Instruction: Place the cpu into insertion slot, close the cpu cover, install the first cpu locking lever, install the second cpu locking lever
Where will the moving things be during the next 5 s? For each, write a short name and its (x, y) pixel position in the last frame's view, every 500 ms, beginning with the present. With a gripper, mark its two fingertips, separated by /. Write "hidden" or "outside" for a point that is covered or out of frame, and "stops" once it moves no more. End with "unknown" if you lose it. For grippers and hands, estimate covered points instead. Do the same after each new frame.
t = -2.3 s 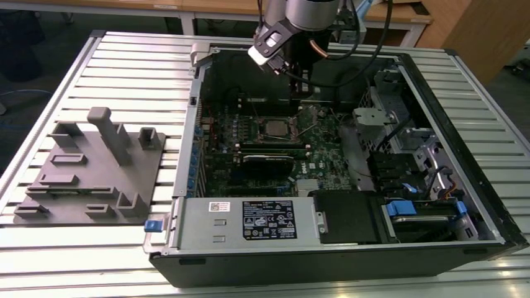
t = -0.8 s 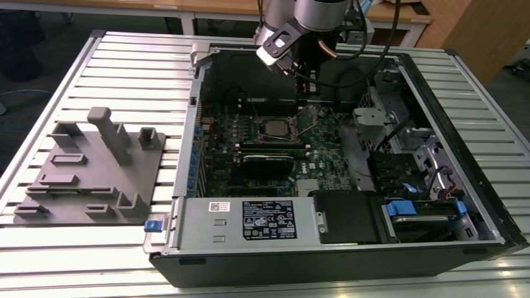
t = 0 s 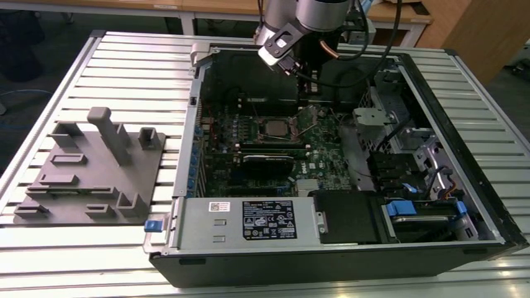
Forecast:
gripper: (301, 107)/(301, 106) (301, 107)/(301, 106) (302, 107)/(302, 106) (302, 107)/(302, 106) (303, 107)/(303, 106) (303, 107)/(303, 106) (304, 107)/(304, 106) (306, 107)/(306, 106) (311, 107)/(310, 107) (315, 107)/(315, 107) (320, 107)/(320, 107)

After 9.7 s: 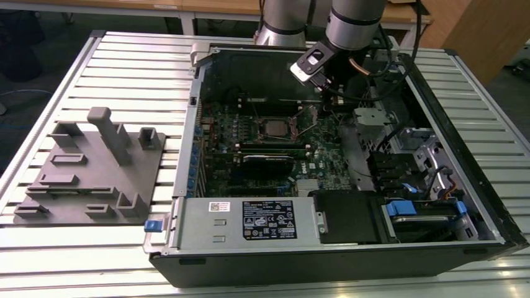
cpu locking lever: (306, 129) (305, 128) (303, 127) (302, 126) (297, 125) (292, 124) stops
gripper: (324, 116)/(324, 116) (321, 116)/(321, 116) (317, 116)/(317, 116) (312, 116)/(312, 116) (307, 116)/(307, 116) (300, 116)/(300, 116) (296, 116)/(296, 116) (296, 116)/(296, 116) stops

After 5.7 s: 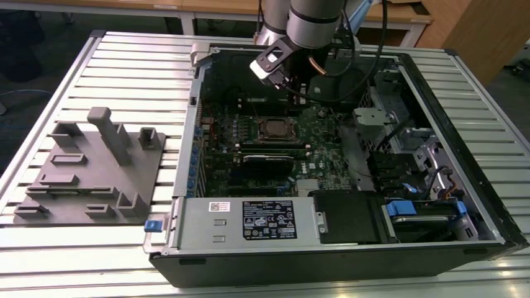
gripper: (291, 116)/(291, 116) (288, 118)/(288, 117) (285, 119)/(285, 119) (282, 120)/(282, 120) stops

